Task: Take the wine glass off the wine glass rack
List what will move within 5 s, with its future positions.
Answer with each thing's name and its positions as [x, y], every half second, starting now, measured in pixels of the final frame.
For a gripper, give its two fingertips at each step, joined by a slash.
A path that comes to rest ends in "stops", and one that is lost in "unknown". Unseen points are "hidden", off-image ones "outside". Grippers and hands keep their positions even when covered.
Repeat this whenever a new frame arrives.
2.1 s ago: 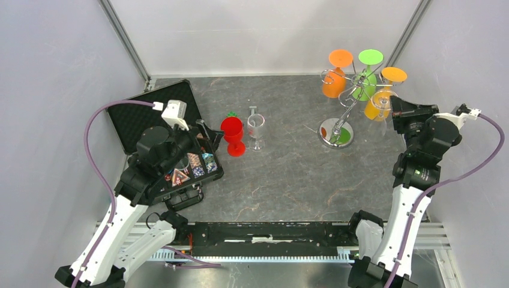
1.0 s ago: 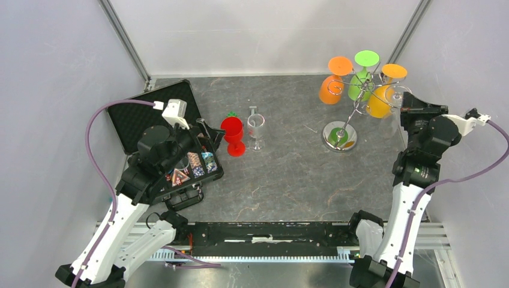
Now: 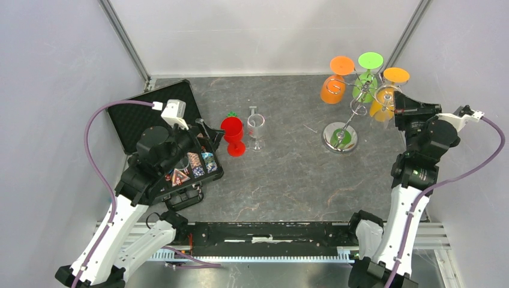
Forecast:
clear wine glass: [385, 110] [394, 108] [386, 118] [374, 131] [344, 141] [333, 138] [331, 137] [331, 136] [329, 135] [317, 116] [289, 90]
robot's left gripper: [202, 128]/[223, 130] [202, 128]/[223, 130] [204, 128]/[225, 131] [217, 126]/[236, 130] [252, 125]/[264, 135] [293, 135]/[298, 160] [321, 127]/[326, 147] [331, 133]/[333, 144] [333, 138]/[333, 139] [322, 118]/[322, 118] [289, 76]/[289, 76]
robot's right gripper: [397, 93]/[397, 93] [405, 90]/[405, 90] [419, 107]/[419, 107] [396, 117]/[396, 117] [350, 126]/[350, 126] [337, 125]/[337, 125] [335, 123]/[335, 123] [335, 123]/[335, 123] [335, 123]/[335, 124] [336, 121]/[335, 127] [329, 122]/[329, 124]

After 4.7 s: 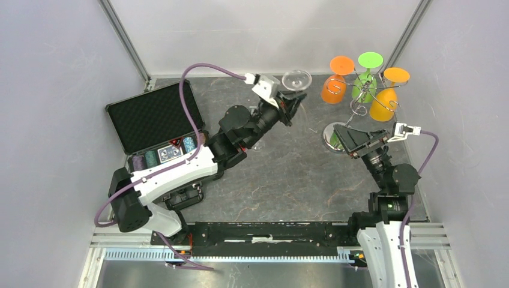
clear wine glass: [295, 92] [283, 87] [278, 85] [276, 86] [274, 88] [273, 89] [276, 89] [291, 100] [300, 119] [287, 128] [280, 130]
robot's left gripper: [305, 92]/[305, 92] [280, 68]/[280, 68] [272, 65]/[272, 65] [265, 65]/[265, 65] [264, 68]/[264, 68] [257, 82]/[265, 81] [244, 112]/[259, 116] [215, 122]/[236, 124] [209, 124]/[233, 127] [206, 127]/[231, 131] [202, 128]/[226, 132]
robot's right gripper: [335, 124]/[335, 128] [312, 120]/[310, 120] [307, 115]/[304, 112] [302, 112]/[299, 109] [298, 109]/[298, 109] [295, 108]/[295, 108] [294, 105]/[294, 105] [303, 110]/[303, 110] [305, 125]/[305, 125] [288, 136]/[288, 136] [276, 135]/[276, 135]

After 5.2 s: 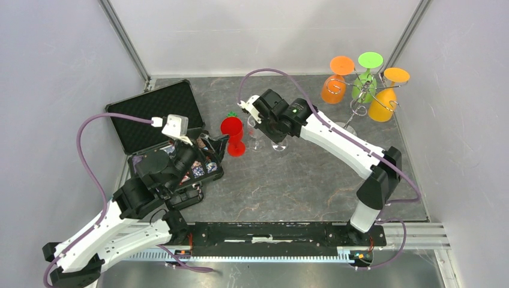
robot's right gripper: [276, 136]/[276, 136] [276, 134]/[277, 133] [272, 124]/[276, 120] [280, 99]/[295, 87] [318, 67]/[341, 54] [331, 69]/[343, 59] [331, 71]/[337, 66] [337, 68]/[342, 63] [341, 64]/[341, 64] [338, 67]/[340, 64] [335, 67]/[335, 67]

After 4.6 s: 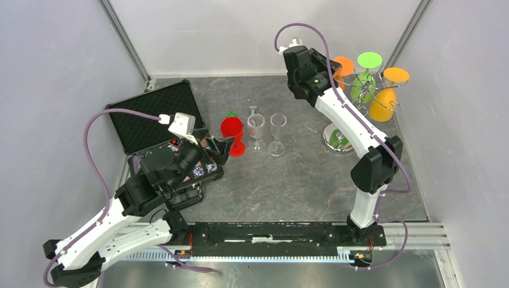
orange wine glass: [336, 80] [336, 79] [336, 74] [339, 65] [340, 68] [340, 68] [343, 67] [335, 76] [327, 79] [318, 84] [288, 90]
robot's right gripper: [337, 67]/[340, 64] [337, 66]/[337, 66] [338, 60]/[338, 60] [344, 52]/[344, 52] [346, 56]/[346, 56] [341, 56]/[341, 56] [350, 55]/[350, 55] [343, 63]/[343, 63] [341, 64]/[341, 64] [334, 69]/[334, 69] [312, 69]/[312, 69]

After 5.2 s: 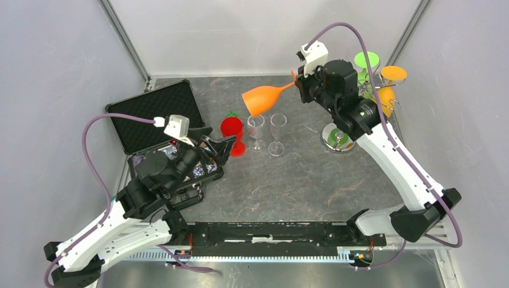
orange wine glass: [269, 96] [250, 109] [246, 120] [240, 137] [234, 163] [231, 168] stops
robot's left gripper: [214, 127]/[236, 135] [222, 121]/[243, 127] [246, 125]/[246, 125] [232, 137]/[232, 137] [237, 169]/[237, 169] [238, 173]/[238, 173] [234, 168]/[242, 173] [225, 147]/[247, 159] [221, 144]/[243, 157] [224, 147]/[245, 160] [222, 150]/[242, 163]
robot's right gripper: [297, 81]/[297, 81] [281, 95]/[281, 95] [277, 103]/[277, 103] [287, 103]/[303, 91] [301, 102]/[320, 91] [307, 103]/[327, 93] [311, 104]/[331, 94] [332, 77]/[357, 69] [365, 62]/[386, 56] [426, 75]/[447, 84] [405, 80]/[413, 91]

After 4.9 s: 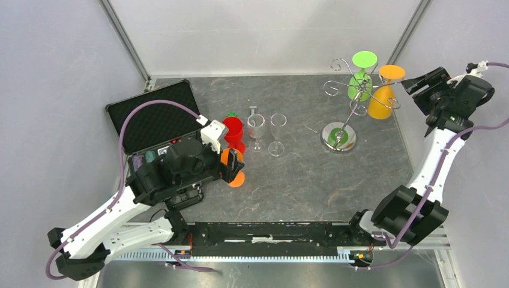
yellow-orange wine glass: [384, 93] [385, 94] [385, 93] [387, 93] [389, 94] [393, 91] [398, 88] [396, 90] [388, 87] [389, 80] [401, 63]
robot's right gripper: [404, 82]/[414, 94] [413, 72]/[417, 78] [405, 70]/[408, 76] [401, 72]/[405, 78] [400, 68]/[402, 74] [400, 72]/[400, 72] [412, 68]/[412, 68] [410, 73]/[410, 73] [402, 70]/[402, 70] [399, 64]/[399, 64] [411, 51]/[411, 51]

